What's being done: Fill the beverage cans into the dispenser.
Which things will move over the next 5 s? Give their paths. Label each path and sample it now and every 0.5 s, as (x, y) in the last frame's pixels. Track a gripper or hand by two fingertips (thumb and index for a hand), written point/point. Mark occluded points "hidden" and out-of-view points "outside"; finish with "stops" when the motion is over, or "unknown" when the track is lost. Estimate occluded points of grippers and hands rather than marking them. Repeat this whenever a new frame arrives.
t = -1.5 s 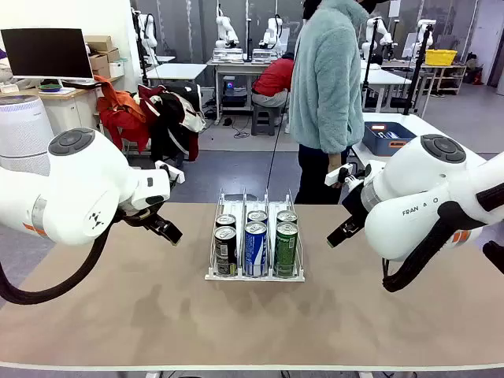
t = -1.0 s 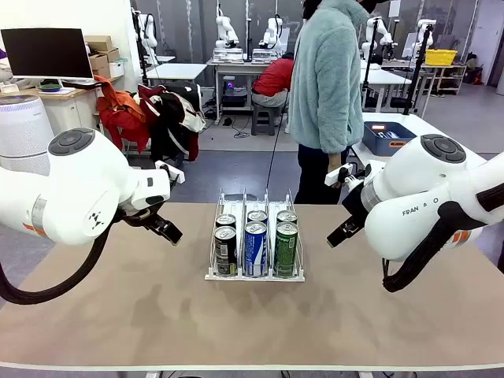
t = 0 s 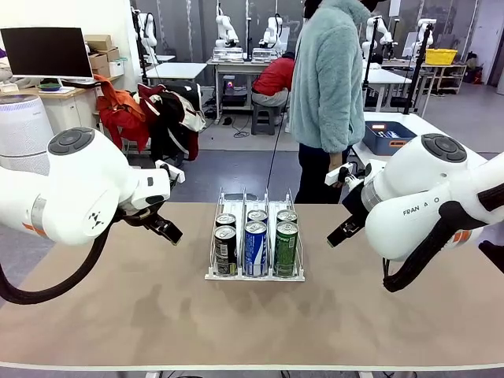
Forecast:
robot's left gripper: (178, 243)/(153, 227) (166, 211)/(143, 194) (129, 155)/(109, 139) (94, 104)/(74, 91) (82, 67)/(59, 55) (78, 63)/(52, 49) (80, 66)/(54, 51) (79, 72)/(55, 58) (82, 56)/(65, 45) (85, 41)/(71, 33) (85, 42)/(70, 33)
robot's right gripper: (352, 231)/(329, 248) (371, 200)/(348, 217) (402, 160)/(389, 175) (439, 103)/(431, 111) (481, 50)/(472, 53) (500, 36)/(490, 35) (502, 35)/(492, 34) outside/(497, 35) outside outside outside

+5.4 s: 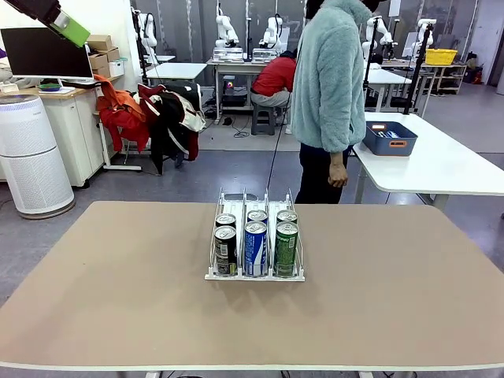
green soda can: hidden hidden hidden hidden hidden hidden hidden (279, 141) (262, 147) (256, 151) (254, 154)
blue plastic bin: (389, 139) (389, 139) (389, 139) (389, 139) (384, 130) (365, 126) (325, 136) (286, 146) (266, 152) (259, 157) (256, 160)
hand on the left: (346, 181)/(343, 186) (365, 162)/(363, 168) (384, 142)/(383, 151) (398, 137)/(396, 145) (391, 130)/(387, 137) (356, 124)/(351, 131) (299, 129)/(295, 138) (243, 135)/(239, 145) (223, 142)/(216, 148) (216, 145)/(208, 150) (213, 148)/(204, 153)
hand on the right: outside outside outside outside outside (367, 109)/(376, 112) (342, 119)/(353, 126) (317, 128)/(330, 139) (266, 140)/(257, 147) (248, 144)/(233, 149) (244, 147)/(229, 152)

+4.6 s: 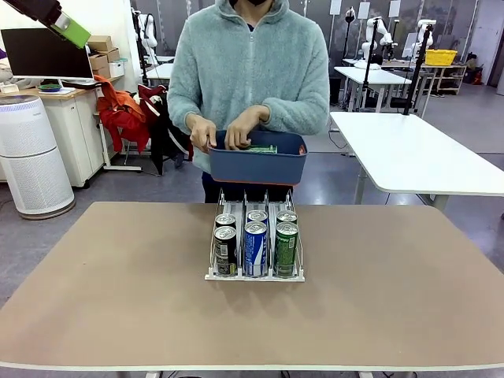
green soda can: (255, 152) (253, 155) (252, 157) (255, 154) (261, 117) (329, 39) (359, 66) (370, 83) (383, 96) (389, 99) (389, 100)
blue plastic bin: (257, 158) (255, 160) (253, 163) (259, 163) (255, 159) (245, 160) (240, 159) (238, 162) (237, 157) (245, 157) (251, 158)
hand on the left: (215, 146)/(206, 150) (212, 149)/(203, 154) (210, 152)/(201, 157) (215, 153)/(207, 158) (212, 152)/(202, 157) (203, 151)/(192, 154) (197, 151)/(185, 154) (193, 154)/(182, 157) (194, 148)/(181, 151) (201, 144)/(189, 148) (206, 145)/(194, 150)
hand on the right: (247, 145)/(232, 150) (244, 148)/(228, 152) (241, 151)/(225, 155) (247, 147)/(233, 152) (274, 109)/(259, 112) (341, 57)/(328, 68) (344, 84)/(355, 90) (343, 101)/(364, 106) (358, 105)/(379, 114) (366, 106)/(388, 116) (366, 107)/(389, 117)

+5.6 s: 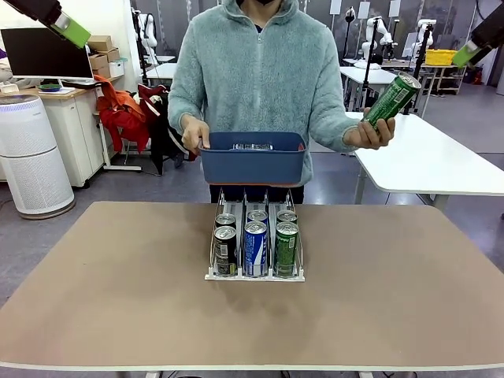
green soda can: (391, 102) (393, 103) (394, 103) (396, 104) (398, 104) (400, 104) (402, 104) stops
hand on the right: (366, 109)/(391, 119) (369, 109)/(393, 120) (369, 109)/(394, 120) (371, 109)/(396, 120) (372, 109)/(398, 120) (374, 109)/(400, 119) stops
robot's right gripper: (469, 63)/(454, 65) (437, 83)/(422, 84) (431, 81)/(415, 81) (429, 81)/(413, 81) (418, 90)/(403, 89) (410, 96)/(395, 95) (409, 99)/(395, 98) (407, 102)/(395, 101) (401, 105)/(399, 105) stops

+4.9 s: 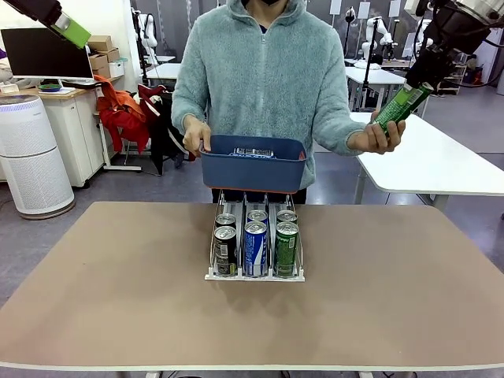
green soda can: (402, 108) (402, 108) (402, 109) (400, 110) (400, 111) (396, 130) (375, 179) (362, 196) (350, 209) (325, 239) (315, 249)
blue plastic bin: (254, 164) (255, 163) (254, 162) (252, 160) (260, 154) (266, 149) stops
hand on the left: (208, 150)/(197, 154) (210, 150)/(199, 154) (208, 150)/(197, 154) (204, 150)/(195, 155) (213, 142)/(202, 148) (221, 137)/(211, 143) stops
hand on the right: (375, 112)/(402, 121) (375, 112)/(402, 121) (371, 125)/(391, 140) (367, 142)/(376, 164) (306, 127)/(318, 154) (308, 128)/(321, 146) (307, 123)/(319, 141) (304, 124)/(317, 141) stops
robot's right gripper: (405, 106)/(396, 105) (405, 106)/(396, 105) (405, 107)/(396, 105) (405, 107)/(396, 106) (405, 107)/(396, 106) (402, 124)/(390, 122) (379, 174)/(368, 178) (369, 186)/(360, 193) (357, 202)/(345, 207) (333, 233)/(316, 237) (313, 248)/(298, 255)

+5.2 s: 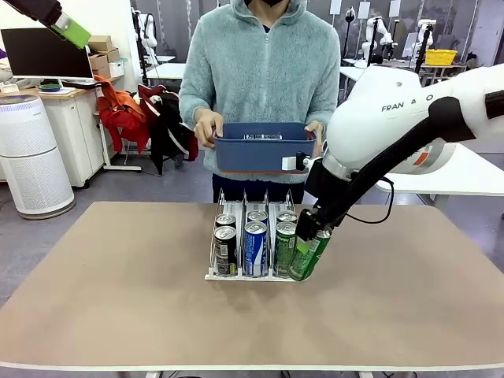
green soda can: (310, 253) (310, 259) (297, 247) (295, 240) (294, 240) (292, 246) (290, 248) stops
green soda can: (286, 249) (286, 249) (284, 246) (281, 240) stops
green soda can: (286, 236) (286, 236) (286, 234) (285, 229) stops
robot's right gripper: (315, 248)/(299, 255) (313, 254)/(298, 262) (302, 241)/(287, 247) (301, 232)/(285, 239) (299, 234)/(284, 242) (295, 242)/(281, 251) (296, 241)/(279, 251) (298, 231)/(276, 243) (303, 225)/(279, 237) (302, 223)/(279, 235) (316, 170)/(299, 180)

